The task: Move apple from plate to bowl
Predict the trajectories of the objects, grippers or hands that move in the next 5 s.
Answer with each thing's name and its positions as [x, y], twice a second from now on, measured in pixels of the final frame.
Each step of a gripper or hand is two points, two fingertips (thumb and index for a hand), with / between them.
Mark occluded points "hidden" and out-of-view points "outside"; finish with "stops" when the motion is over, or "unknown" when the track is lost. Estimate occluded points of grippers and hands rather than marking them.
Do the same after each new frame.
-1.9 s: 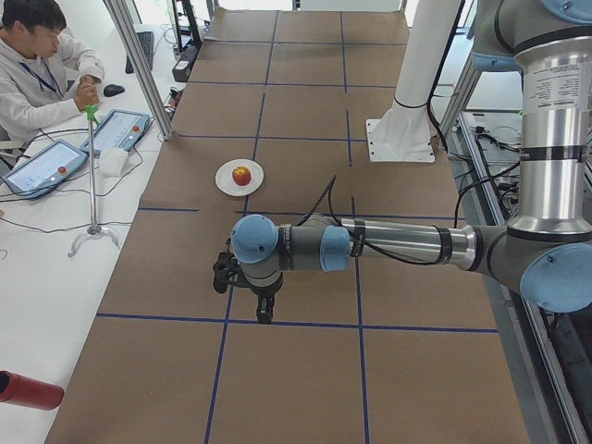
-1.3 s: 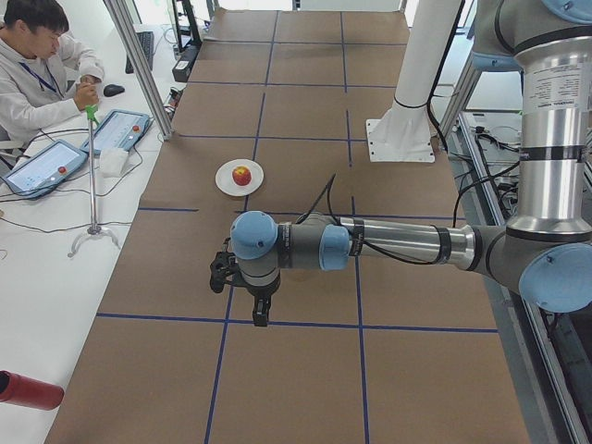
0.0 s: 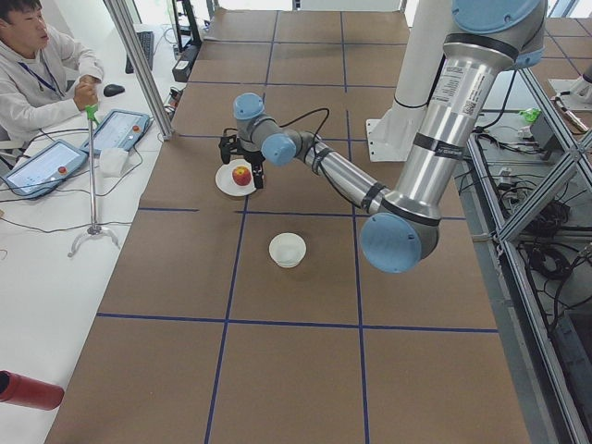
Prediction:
red and yellow apple: [241, 176] [241, 176] [241, 176] [241, 175] [241, 174] [240, 173] [251, 188] [268, 213] [286, 237] [289, 246] [288, 247]
human hand (person's right) on the left: [92, 85]/[96, 95] [92, 85]/[96, 95] [91, 81]/[96, 89] [86, 73]/[90, 78] [71, 57]/[72, 56] [56, 42]/[54, 35] [46, 36]/[47, 26] [40, 35]/[46, 26] [33, 34]/[44, 25] [34, 35]/[42, 25] [37, 35]/[39, 25]
robot's left gripper: [260, 190]/[259, 169] [242, 179]/[238, 161] [241, 180]/[237, 163] [244, 182]/[241, 165] [244, 186]/[241, 169] [243, 186]/[241, 172] [246, 183]/[245, 168] [277, 226]/[277, 210] [294, 259]/[294, 241] [286, 256]/[287, 238] [287, 258]/[287, 240]

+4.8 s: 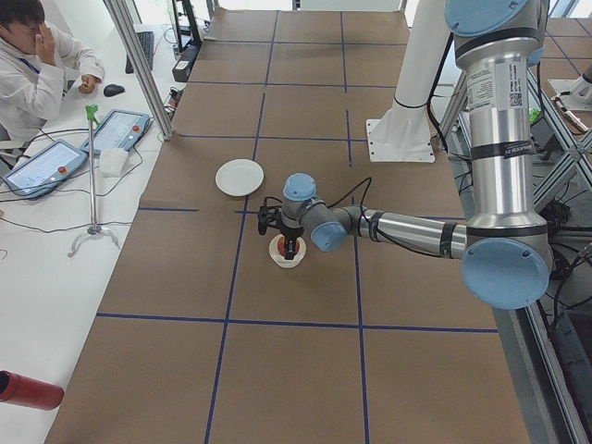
human hand (person's right) on the left: [38, 36]/[40, 25] [36, 34]/[37, 24] [34, 32]/[35, 22] [33, 33]/[33, 23] [32, 34]/[31, 25] [33, 37]/[30, 29] [34, 39]/[30, 33] [41, 46]/[37, 43] [62, 63]/[61, 65] [83, 80]/[86, 88] [91, 87]/[95, 96]
robot's left gripper: [287, 258]/[288, 240] [286, 258]/[287, 241] [286, 260]/[288, 238] [284, 255]/[286, 232] [246, 302]/[254, 274] [202, 351]/[212, 313] [234, 355]/[243, 317] [259, 372]/[271, 335] [248, 364]/[261, 328] [240, 351]/[249, 313] [241, 348]/[249, 311]

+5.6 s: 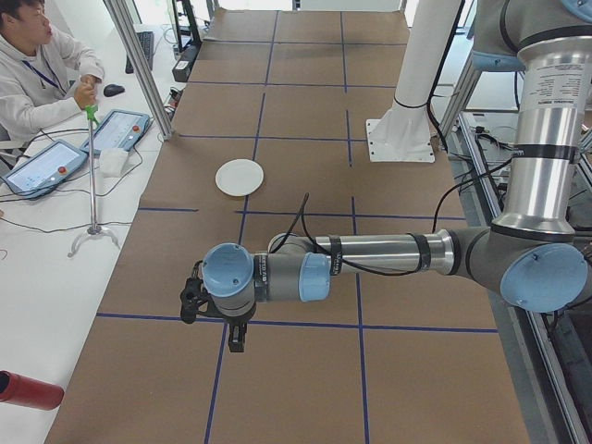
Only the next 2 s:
robot's left gripper: [240, 341]/[244, 304] [241, 339]/[244, 302] [244, 333]/[244, 297] [246, 326]/[246, 290] [246, 313]/[246, 278]

